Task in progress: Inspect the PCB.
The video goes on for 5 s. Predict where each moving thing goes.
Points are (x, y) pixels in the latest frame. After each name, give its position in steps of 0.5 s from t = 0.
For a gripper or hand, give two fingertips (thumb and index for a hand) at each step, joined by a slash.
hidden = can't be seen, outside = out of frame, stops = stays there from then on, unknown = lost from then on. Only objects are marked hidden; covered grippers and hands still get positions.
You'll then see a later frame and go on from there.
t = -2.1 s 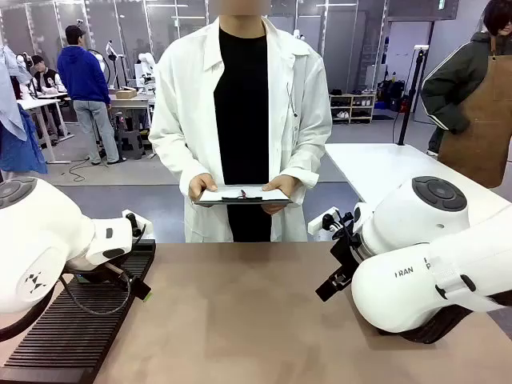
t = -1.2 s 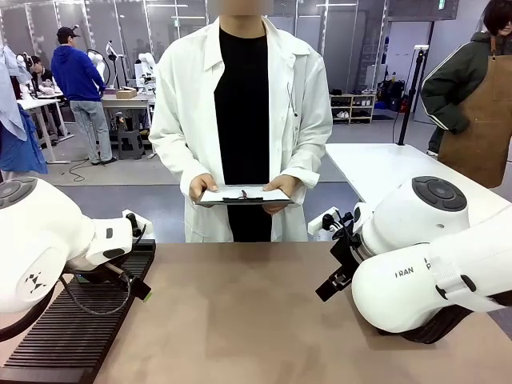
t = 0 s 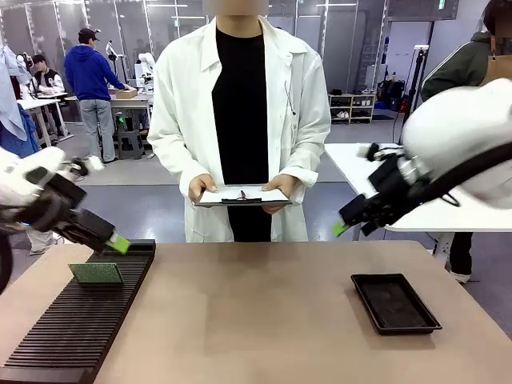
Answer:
robot's left gripper: (126, 249)/(106, 248) (31, 235)/(31, 252) outside outside outside outside (31, 259)/(21, 243) (67, 275)/(60, 252) (67, 276)/(60, 253) (52, 283)/(63, 254) (60, 282)/(74, 253)
robot's right gripper: (364, 234)/(336, 232) (436, 241)/(423, 217) (494, 269)/(492, 236) outside stops

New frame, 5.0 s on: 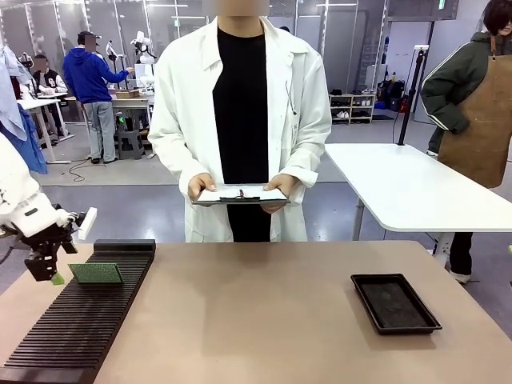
green circuit board: (96, 273) (96, 273) (96, 273) (96, 273) (96, 269) (97, 254) (105, 249) (119, 235) (132, 228) (144, 221) (155, 217)
clipboard with white paper: (242, 194) (244, 194) (244, 194) (244, 194) (244, 194) (244, 194) (245, 194) (247, 194) (249, 193) (251, 193) (253, 192)
pink pen: (242, 193) (243, 193) (244, 193) (244, 194) (244, 194) (244, 193) (245, 193) (247, 194) (249, 193) stops
hand on the right: (265, 188)/(262, 206) (267, 188)/(264, 206) (267, 188)/(264, 206) (267, 189)/(264, 206) (267, 189)/(264, 206) (267, 189)/(264, 206) (269, 189)/(266, 206) (272, 188)/(269, 206) (272, 186)/(271, 204) (273, 184)/(272, 202) (273, 183)/(274, 200)
robot's left gripper: (60, 282)/(74, 253) (73, 285)/(85, 256) (80, 279)/(83, 271) (81, 279)/(84, 274) (83, 276)/(83, 275) (80, 254)/(80, 253) (93, 260)/(94, 260) (119, 245)/(118, 245) (130, 234)/(130, 235) (137, 231)/(137, 231) (157, 224)/(157, 225)

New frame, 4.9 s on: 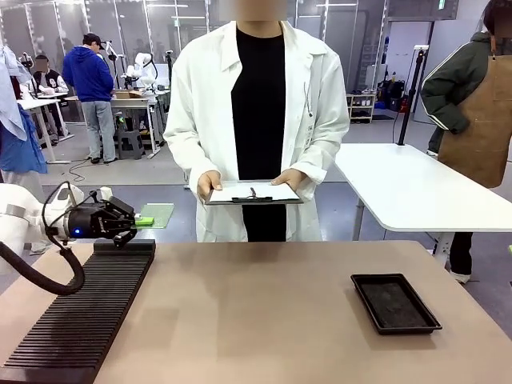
green circuit board: (154, 216) (160, 219) (161, 220) (160, 220) (160, 220) (160, 220) (160, 220) (160, 222) (169, 216) (190, 190) (226, 161)
clipboard with white paper: (253, 192) (253, 191) (259, 191) (267, 190) (275, 190) (268, 192) (254, 192) (243, 192) (248, 195) (257, 198) (260, 194)
pink pen: (253, 192) (253, 191) (259, 191) (267, 190) (274, 189) (269, 192) (257, 191) (243, 191) (247, 196) (256, 199) (259, 195)
hand on the left: (220, 189)/(214, 202) (221, 188)/(214, 202) (212, 188)/(211, 200) (200, 189)/(206, 199) (189, 190)/(202, 197) (157, 195)/(176, 205) (158, 212)/(170, 206) (158, 214)/(171, 207) (167, 208)/(179, 202) (191, 183)/(190, 192) (214, 156)/(217, 165)
hand on the right: (273, 183)/(274, 200) (275, 183)/(275, 200) (282, 182)/(281, 200) (289, 181)/(288, 200) (296, 181)/(295, 199) (288, 179)/(288, 195) (273, 177)/(274, 192) (265, 177)/(267, 192) (270, 181)/(273, 195) (280, 184)/(283, 198) (285, 182)/(286, 197)
robot's left gripper: (153, 222)/(154, 223) (162, 227)/(162, 228) (161, 227)/(161, 228) (161, 227)/(161, 228) (161, 227)/(161, 228) (161, 227)/(161, 228) (161, 227)/(161, 228) (160, 223)/(161, 232) (155, 214)/(158, 238) (151, 209)/(156, 238) (150, 208)/(154, 239)

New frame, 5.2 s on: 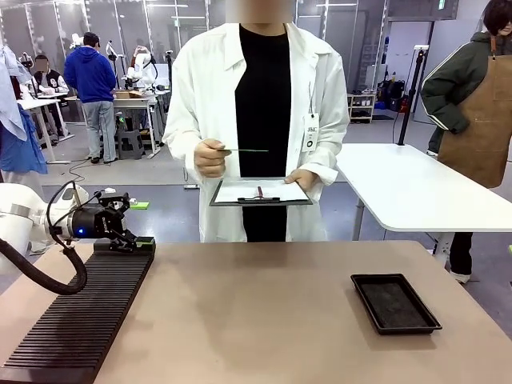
green circuit board: (242, 150) (254, 159) (262, 157) (259, 149) (259, 144) (272, 143) (287, 145) (306, 152) (330, 166) (320, 183) (318, 189)
clipboard with white paper: (261, 191) (259, 190) (255, 191) (256, 191) (257, 191) (264, 192) (275, 193) (283, 194) (286, 194) (278, 195) (279, 197)
pink pen: (260, 192) (259, 191) (254, 193) (256, 193) (257, 193) (264, 193) (274, 194) (282, 194) (286, 193) (278, 194) (279, 196)
hand on the left: (223, 146)/(230, 152) (235, 154)/(242, 162) (238, 148)/(250, 155) (237, 136)/(245, 143) (236, 133)/(245, 141) (248, 134)/(255, 144) (266, 134)/(270, 146) (285, 142)/(290, 154) (306, 162)/(316, 170) (302, 178)/(300, 188) (301, 182)/(297, 194)
hand on the right: (286, 181)/(286, 196) (286, 180)/(286, 195) (283, 181)/(284, 196) (283, 180)/(284, 196) (284, 179)/(285, 195) (290, 180)/(291, 196) (298, 181)/(300, 196) (304, 182)/(306, 198) (306, 184)/(307, 200) (294, 178)/(296, 198) (297, 181)/(299, 199)
robot's left gripper: (150, 209)/(154, 239) (150, 209)/(154, 239) (147, 207)/(152, 238) (62, 219)/(73, 254) outside outside stops
robot's right gripper: outside outside outside outside outside outside outside outside outside (496, 278)/(492, 239) (472, 253)/(468, 207)

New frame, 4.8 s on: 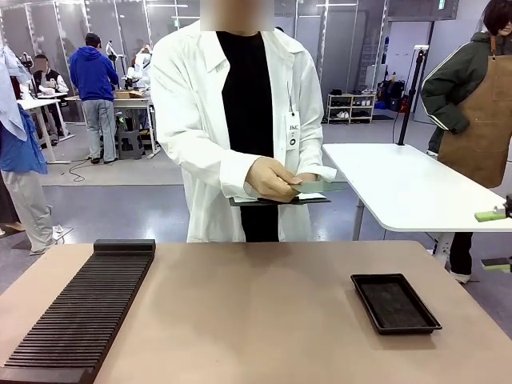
green circuit board: (318, 186) (318, 192) (322, 193) (328, 192) (331, 190) (328, 191) (326, 196) stops
clipboard with white paper: (278, 195) (281, 199) (286, 200) (290, 200) (293, 199) (293, 199) (293, 200) (293, 202) stops
pink pen: (278, 194) (281, 198) (286, 199) (290, 199) (293, 198) (293, 198) (293, 200) (293, 202) stops
hand on the left: (300, 181)/(298, 192) (303, 185)/(297, 197) (308, 185)/(302, 197) (313, 185)/(307, 196) (315, 184)/(311, 195) (313, 185)/(308, 196) (312, 188)/(307, 199) (312, 190)/(307, 201) (312, 190)/(307, 201) (313, 190)/(307, 201) (295, 162)/(301, 207)
hand on the right: (294, 179)/(296, 198) (302, 183)/(302, 201) (309, 184)/(309, 202) (312, 184)/(312, 202) (313, 182)/(314, 201) (312, 183)/(313, 201) (310, 184)/(313, 202) (310, 185)/(312, 203) (309, 185)/(312, 203) (306, 185)/(308, 203) (295, 190)/(302, 204)
robot's right gripper: (482, 262)/(476, 218) (444, 235)/(441, 189) (388, 222)/(385, 174) (352, 224)/(355, 176) (333, 223)/(336, 184) (329, 215)/(331, 190) (328, 201)/(329, 199) stops

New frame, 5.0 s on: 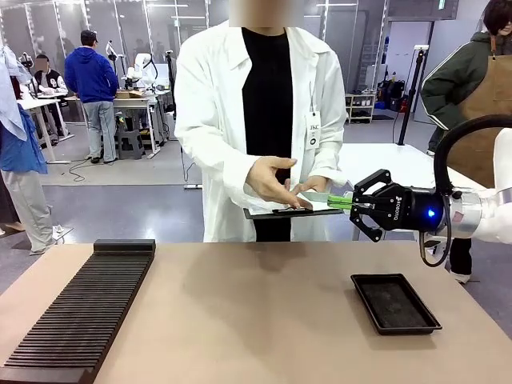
green circuit board: (326, 198) (326, 198) (326, 198) (329, 190) (378, 211) (402, 244) (396, 273) (395, 292) (393, 298) stops
clipboard with white paper: (290, 204) (279, 200) (286, 203) (283, 204) (271, 194) (260, 176) (235, 172) (243, 174) (270, 173) (275, 173) (278, 173)
pink pen: (290, 204) (281, 201) (286, 204) (282, 206) (270, 191) (254, 167) (220, 150) (240, 151) (262, 152) (255, 153) (262, 152)
hand on the left: (295, 162)/(301, 207) (272, 160)/(290, 202) (268, 167)/(281, 194) (262, 180)/(266, 192) (262, 193)/(274, 189) (258, 169)/(264, 166) (223, 146)/(223, 150) (244, 151)/(243, 158) (265, 152)/(266, 161) (258, 152)/(259, 163) (265, 152)/(266, 161)
hand on the right: (295, 190)/(302, 204) (293, 186)/(296, 201) (297, 189)/(302, 203) (298, 190)/(303, 204) (293, 180)/(294, 194) (286, 166)/(275, 184) (274, 164)/(259, 178) (271, 167)/(262, 176) (282, 167)/(275, 177) (284, 167)/(276, 178) (287, 167)/(279, 178)
robot's right gripper: (328, 202)/(328, 200) (328, 202)/(328, 200) (328, 202)/(328, 200) (334, 195)/(334, 194) (385, 224)/(385, 223) (409, 260)/(409, 259) (401, 290)/(400, 289) (402, 309)/(401, 308) (398, 316)/(397, 315) (399, 316)/(391, 309) (408, 308)/(387, 291)

